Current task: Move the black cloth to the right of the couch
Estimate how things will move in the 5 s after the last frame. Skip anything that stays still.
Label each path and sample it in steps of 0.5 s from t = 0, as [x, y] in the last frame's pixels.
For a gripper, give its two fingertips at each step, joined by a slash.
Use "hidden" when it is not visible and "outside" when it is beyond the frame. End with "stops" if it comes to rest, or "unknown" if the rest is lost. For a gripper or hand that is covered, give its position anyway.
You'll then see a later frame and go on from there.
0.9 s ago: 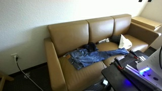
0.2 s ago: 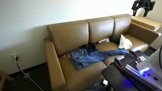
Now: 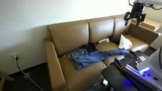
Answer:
gripper: [136, 26]/[126, 25] [124, 31]/[115, 30] [124, 31]/[115, 31] [112, 39]/[104, 38] [108, 40]/[101, 39] [107, 43]/[100, 43] [101, 42]/[95, 42] [99, 42]/[94, 42] [100, 45]/[95, 46] [98, 46]/[93, 46] [97, 46]/[92, 46]

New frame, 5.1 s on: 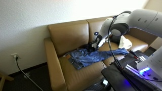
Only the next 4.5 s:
black cloth: [91, 48] [91, 48] [91, 47] [94, 44] [99, 41] [103, 39] [109, 37] [115, 35] [117, 37] [117, 37]
gripper: [97, 46]/[93, 46] [96, 47]/[95, 46] [96, 45]/[96, 45] [100, 37]/[100, 37] [105, 31]/[105, 31] [108, 29]/[108, 29] [115, 23]/[115, 23] [123, 23]/[123, 23] [126, 28]/[126, 26] [125, 25]/[124, 22]

